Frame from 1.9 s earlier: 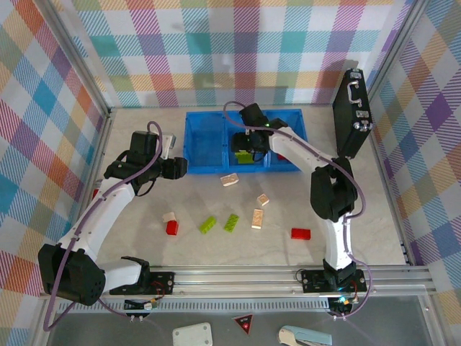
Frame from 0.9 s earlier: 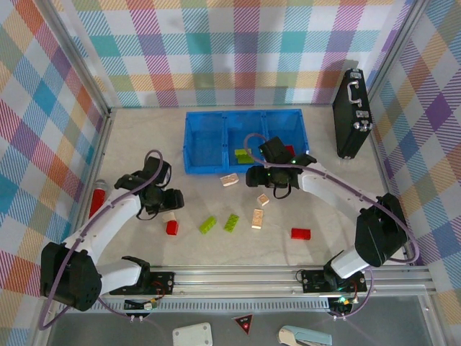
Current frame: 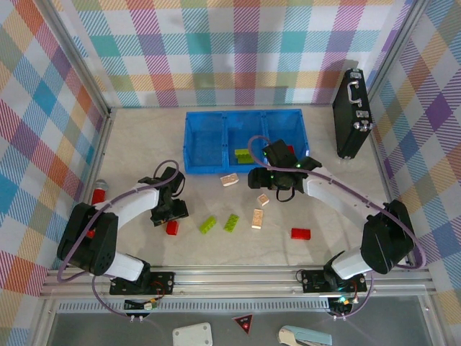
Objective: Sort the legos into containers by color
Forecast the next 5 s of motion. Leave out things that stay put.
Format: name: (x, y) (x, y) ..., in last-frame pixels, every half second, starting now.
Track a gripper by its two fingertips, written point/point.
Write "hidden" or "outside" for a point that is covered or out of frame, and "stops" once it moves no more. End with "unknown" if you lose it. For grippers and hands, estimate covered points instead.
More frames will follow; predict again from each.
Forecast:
robot's left gripper: (164, 221)/(181, 216) (165, 221)/(177, 217) (167, 219)/(174, 217) (171, 214)/(175, 213) (178, 195)/(182, 194) (189, 171)/(193, 170) (206, 147)/(210, 147) (212, 145)/(216, 145) (209, 148)/(214, 148) (201, 145)/(210, 146) (197, 139)/(206, 140)
robot's right gripper: (253, 181)/(272, 182) (254, 183)/(273, 184) (254, 184)/(273, 184) (255, 183)/(274, 184) (258, 183)/(278, 184) (265, 183)/(286, 183) (272, 185)/(293, 186) (276, 188)/(298, 190) stops

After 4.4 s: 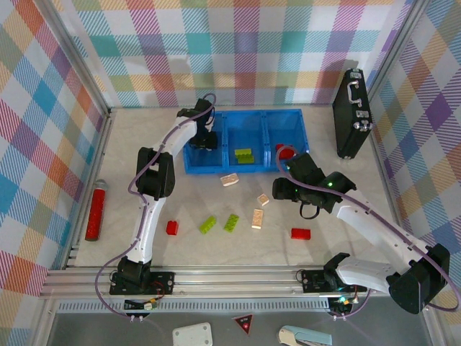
robot's left gripper: (204, 147)/(212, 147) (199, 139)/(208, 139) (191, 141)/(201, 142) (181, 154)/(191, 155) (176, 163)/(187, 165) (176, 162)/(187, 164) (175, 161)/(186, 163) (175, 161)/(186, 163) (174, 161)/(185, 163) (171, 159)/(182, 160) (162, 153)/(174, 154)
robot's right gripper: (278, 189)/(300, 191) (278, 190)/(299, 191) (275, 193)/(296, 194) (272, 198)/(292, 200) (262, 204)/(281, 207) (253, 216)/(269, 219) (248, 224)/(261, 226) (250, 226)/(261, 228) (250, 225)/(259, 226) (227, 203)/(237, 202) (206, 180)/(215, 179)

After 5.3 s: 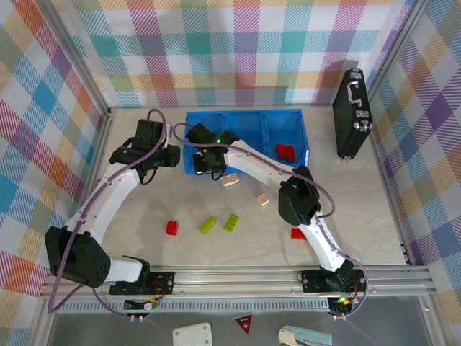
robot's right gripper: (201, 169)/(210, 168) (200, 162)/(208, 161) (196, 163)/(207, 162) (197, 160)/(208, 158) (211, 171)/(223, 168) (239, 194)/(251, 192) (265, 216)/(278, 215) (287, 223)/(307, 227) (290, 232)/(314, 239) (288, 231)/(306, 237) (289, 232)/(305, 237)

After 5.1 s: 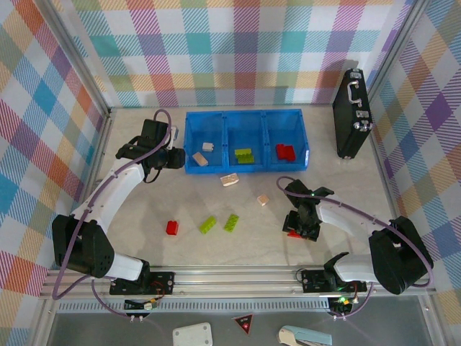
long red lego brick: (297, 233) (293, 216) (289, 186) (288, 157) (285, 143) (281, 139) (278, 137) stops
robot's left gripper: (168, 156)/(180, 157) (168, 156)/(180, 157) (168, 156)/(180, 157) (168, 156)/(180, 157) (168, 156)/(180, 157) (168, 157)/(180, 158) (169, 158)/(180, 159) (169, 158)/(180, 159) (169, 158)/(181, 159) (174, 160)/(185, 161) (175, 169)/(188, 169)
robot's right gripper: (289, 231)/(305, 237) (285, 216)/(302, 220) (280, 187)/(296, 190) (283, 156)/(298, 159) (280, 139)/(294, 141) (275, 139)/(289, 141) (274, 141)/(289, 142) (275, 135)/(292, 137) (277, 137)/(295, 140) (277, 155)/(295, 157) (279, 169)/(297, 172)

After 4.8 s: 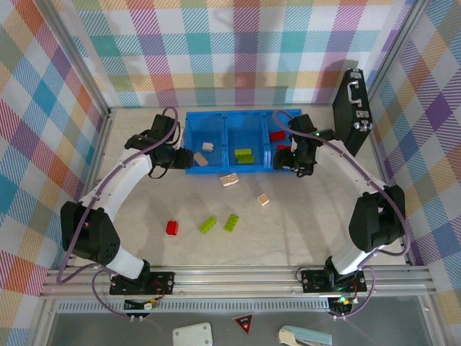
long green lego brick: (207, 225) (207, 225) (207, 225) (207, 225) (207, 225) (209, 224) hidden hidden (248, 163) (251, 152) (254, 153)
robot's left gripper: (176, 161)/(189, 162) (171, 195)/(184, 194) (191, 211)/(204, 212) (201, 224)/(211, 228) (202, 224)/(209, 227) (204, 224)/(209, 225) (214, 210)/(218, 211) (232, 187)/(236, 188) (246, 160)/(251, 160) (248, 153)/(252, 152) (252, 149)/(258, 147)
robot's right gripper: (279, 167)/(297, 170) (279, 177)/(298, 180) (280, 183)/(299, 185) (281, 185)/(299, 187) (282, 186)/(300, 188) (282, 185)/(301, 188) (285, 190)/(303, 193) (290, 198)/(308, 201) (293, 201)/(312, 205) stops

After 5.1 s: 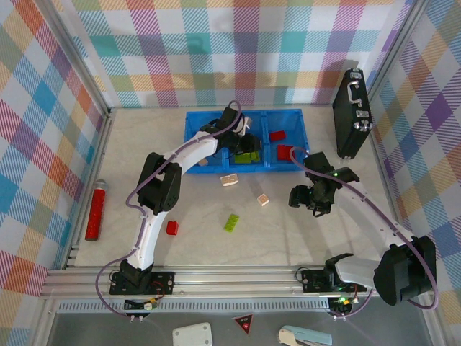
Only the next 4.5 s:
small beige lego brick: (263, 200) (263, 200) (263, 200) (263, 200) (263, 200) (262, 200) (261, 199) (260, 199) (245, 184) hidden
robot's left gripper: (252, 149)/(258, 147) (247, 145)/(254, 144) (227, 151)/(235, 152) (189, 159)/(198, 158) (177, 174)/(186, 174) (177, 171)/(185, 171) (177, 171)/(186, 171) (177, 170)/(185, 171) (174, 169)/(183, 169) (170, 167)/(179, 167)
robot's right gripper: (294, 204)/(314, 207) (291, 204)/(310, 208) (277, 202)/(296, 204) (258, 202)/(276, 200) (258, 196)/(275, 199) (258, 193)/(272, 199) (256, 196)/(266, 201) (257, 197)/(265, 201) (242, 186)/(250, 189) (218, 168)/(226, 168)

